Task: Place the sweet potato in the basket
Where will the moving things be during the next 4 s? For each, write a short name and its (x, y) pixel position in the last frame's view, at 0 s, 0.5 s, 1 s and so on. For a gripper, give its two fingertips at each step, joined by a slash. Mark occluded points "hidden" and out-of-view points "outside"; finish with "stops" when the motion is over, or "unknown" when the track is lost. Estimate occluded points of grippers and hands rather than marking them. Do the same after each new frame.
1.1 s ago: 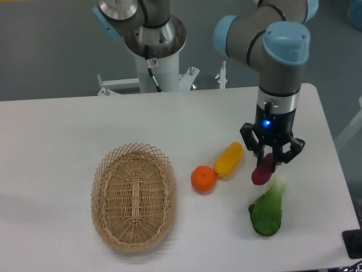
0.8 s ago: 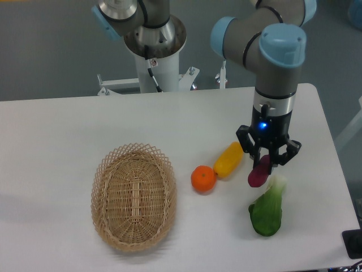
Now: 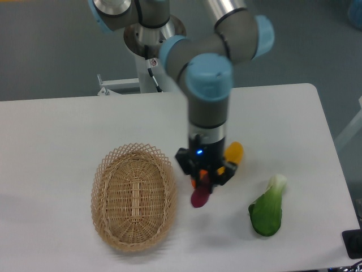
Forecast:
purple sweet potato: (202, 192) (176, 201) (166, 200) (155, 202) (144, 204) stops
gripper: (212, 188)/(199, 184) (183, 199)/(171, 195) (174, 197)/(161, 193) (169, 207)/(157, 203) (152, 205)/(141, 200) (146, 202)/(126, 192) (161, 203)/(132, 192) (213, 193)/(176, 188) (261, 162)/(227, 148)

